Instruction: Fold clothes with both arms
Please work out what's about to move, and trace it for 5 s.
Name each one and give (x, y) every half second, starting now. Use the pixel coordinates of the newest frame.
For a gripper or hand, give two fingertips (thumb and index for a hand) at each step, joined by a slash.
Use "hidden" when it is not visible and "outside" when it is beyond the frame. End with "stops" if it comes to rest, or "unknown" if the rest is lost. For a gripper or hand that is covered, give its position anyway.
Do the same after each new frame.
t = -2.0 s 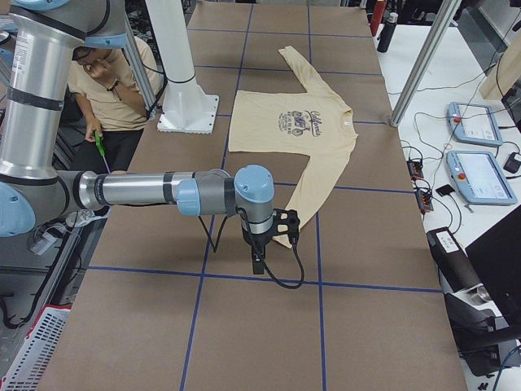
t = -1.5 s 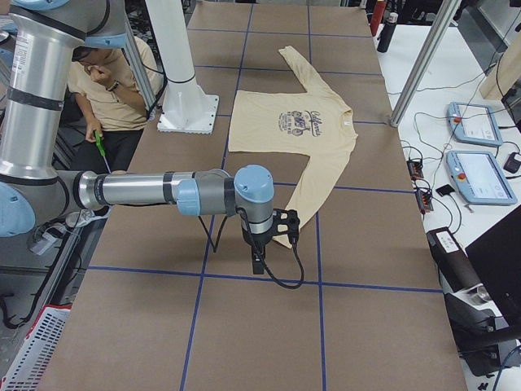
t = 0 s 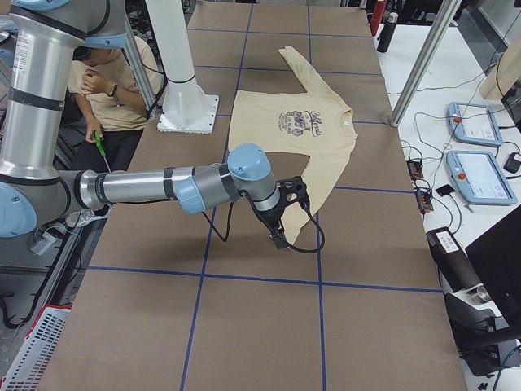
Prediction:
pale yellow long-sleeve shirt: (300, 133) (300, 133) (300, 133) (300, 133) (300, 133) (300, 133) (300, 132) (300, 132) (300, 131) (299, 127) (297, 122)
green-handled reacher tool: (104, 158) (104, 158) (104, 159) (105, 161) (106, 164) hidden hidden hidden (59, 150) (68, 156) (80, 164)
hand on the left: (102, 136)/(95, 142) (102, 136)/(95, 142) (102, 137)/(95, 142) outside outside outside outside outside (60, 144)/(55, 150) (66, 146)/(61, 152) (74, 148)/(67, 155)
hand on the right: (90, 71)/(82, 77) outside outside outside outside outside outside (104, 147)/(100, 155) (112, 154)/(108, 160) (108, 155)/(105, 161) (101, 155)/(98, 161)
robot's right gripper: (276, 220)/(283, 246) (278, 205)/(284, 230) (280, 208)/(281, 231) (283, 225)/(282, 245) (282, 232)/(281, 246) (282, 233)/(282, 245) (282, 238)/(282, 241) (283, 232)/(283, 232) (293, 193)/(293, 193) (319, 128)/(319, 128) (321, 81)/(321, 81)

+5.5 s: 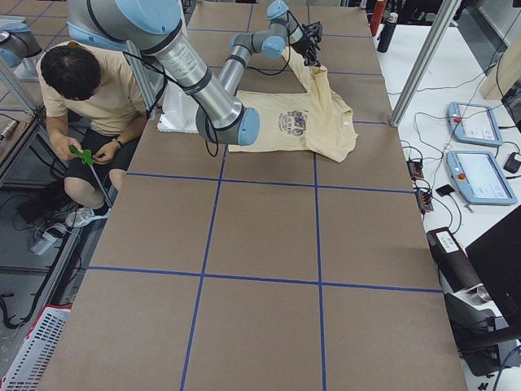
green-handled reacher tool: (90, 171) (92, 172) (94, 172) (95, 159) (92, 161) (90, 163) hidden hidden (84, 165) stops
hand on the left: (81, 150)/(73, 157) (82, 148)/(76, 155) (83, 145)/(78, 151) (86, 136)/(82, 142) (82, 142)/(76, 147) (79, 145)/(72, 150) outside outside (68, 148)/(67, 155) stops
hand on the right: (95, 155)/(93, 160) (91, 148)/(90, 155) (87, 141)/(88, 148) (91, 121)/(90, 126) (90, 124)/(89, 130) (90, 129)/(88, 135) (90, 136)/(88, 142) (90, 138)/(88, 144) (90, 139)/(89, 144) (87, 134)/(85, 138) (83, 127)/(81, 130)
robot's left gripper: outside outside outside outside outside/(300, 0) (301, 8)/(292, 14) (295, 21)/(289, 27) (289, 34)/(284, 40) (289, 41)/(285, 47) (289, 44)/(286, 50) (288, 48)/(285, 53)
robot's right gripper: (319, 67)/(319, 68) (320, 66)/(320, 66) (323, 61)/(321, 67) (327, 53)/(321, 66) (329, 71)/(326, 83) (319, 115)/(322, 131) (301, 184)/(309, 205) (272, 239)/(279, 267) (268, 244)/(274, 273) stops

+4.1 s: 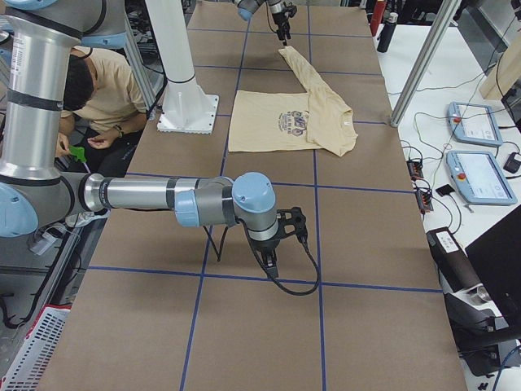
hand on the right: (90, 139)/(89, 144) (86, 132)/(84, 136) (82, 126)/(80, 129) (80, 118)/(76, 121) (81, 110)/(75, 114) (88, 104)/(78, 109) (91, 101)/(79, 107) (91, 101)/(79, 107) (91, 102)/(78, 107) (90, 102)/(78, 107) (89, 106)/(78, 111)
robot's left gripper: (289, 42)/(286, 48) (289, 45)/(286, 51) (288, 48)/(285, 53) (287, 50)/(284, 54) (287, 51)/(285, 54) (286, 52)/(286, 52) (287, 53)/(286, 53) (299, 57)/(299, 57) (313, 68)/(313, 69) (323, 100)/(323, 100) (314, 121)/(314, 121)

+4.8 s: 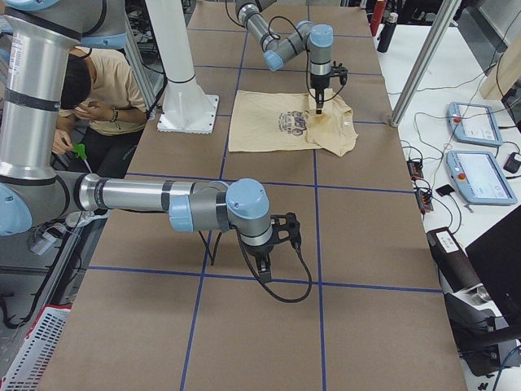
hand on the right: (90, 103)/(77, 107) (88, 111)/(78, 115) (87, 119)/(80, 124) (86, 128)/(81, 132) (87, 130)/(83, 133) (89, 132)/(85, 135) outside outside outside outside outside
robot's left gripper: (319, 113)/(319, 113) (312, 126)/(312, 127) (315, 127)/(315, 128) (319, 123)/(319, 128) (314, 110)/(312, 119) (301, 91)/(297, 98) (285, 69)/(279, 74) (271, 69)/(266, 75) (252, 80)/(248, 87) (246, 83)/(242, 90) (240, 88)/(238, 93)
robot's right gripper: (263, 248)/(267, 277) (262, 248)/(267, 277) (263, 247)/(268, 276) (264, 247)/(268, 276) (271, 230)/(274, 259) (276, 191)/(275, 217) (266, 165)/(263, 188) (253, 155)/(248, 174) (241, 153)/(236, 171) (242, 145)/(237, 161) (242, 143)/(237, 158)

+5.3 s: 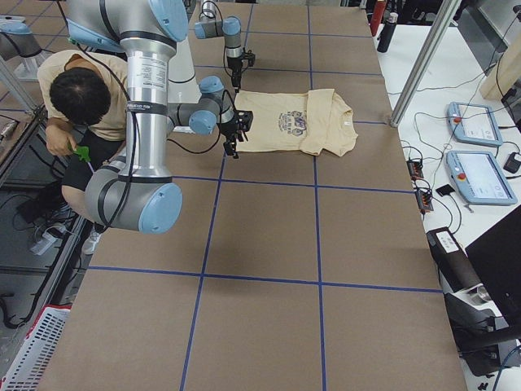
robot's left gripper: (239, 90)/(237, 94) (239, 91)/(238, 95) (239, 92)/(238, 95) (239, 93)/(239, 93) (239, 92)/(239, 93) (238, 92)/(238, 92) (238, 91)/(238, 92) (238, 91)/(238, 91) (238, 91)/(238, 91) (238, 90)/(238, 90) (235, 81)/(235, 81)
robot's right gripper: (242, 143)/(237, 158) (242, 143)/(237, 158) (242, 143)/(237, 158) (242, 142)/(237, 157) (243, 137)/(238, 151) (240, 142)/(237, 151) (235, 146)/(233, 153) (231, 148)/(229, 153) (231, 150)/(230, 154) (234, 150)/(234, 150) (229, 132)/(229, 132)

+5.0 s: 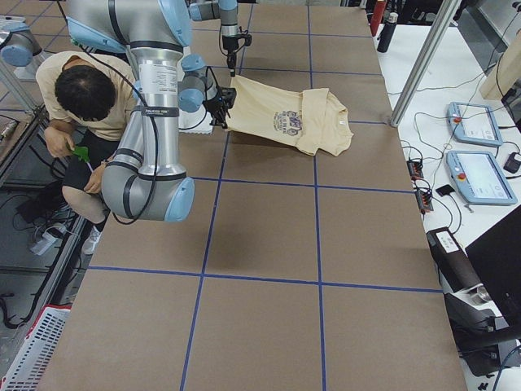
pale yellow long-sleeve shirt: (289, 116) (260, 112) (255, 115) (262, 119) (266, 119) (270, 119) stops
robot's left gripper: (234, 79)/(234, 79) (207, 51)/(207, 51) (212, 59)/(212, 59) (245, 71)/(245, 71) (269, 62)/(269, 63) (287, 77)/(287, 77) (296, 86)/(296, 86) (296, 87)/(296, 87) (293, 77)/(290, 85) (273, 81)/(269, 87) (256, 90)/(253, 97)
robot's right gripper: (227, 129)/(227, 129) (194, 103)/(194, 103) (209, 107)/(209, 107) (246, 112)/(246, 113) (269, 110)/(269, 110) (289, 126)/(289, 127) (296, 140)/(296, 140) (297, 141)/(296, 143) (300, 132)/(297, 143) (294, 136)/(292, 152) (292, 140)/(291, 157)

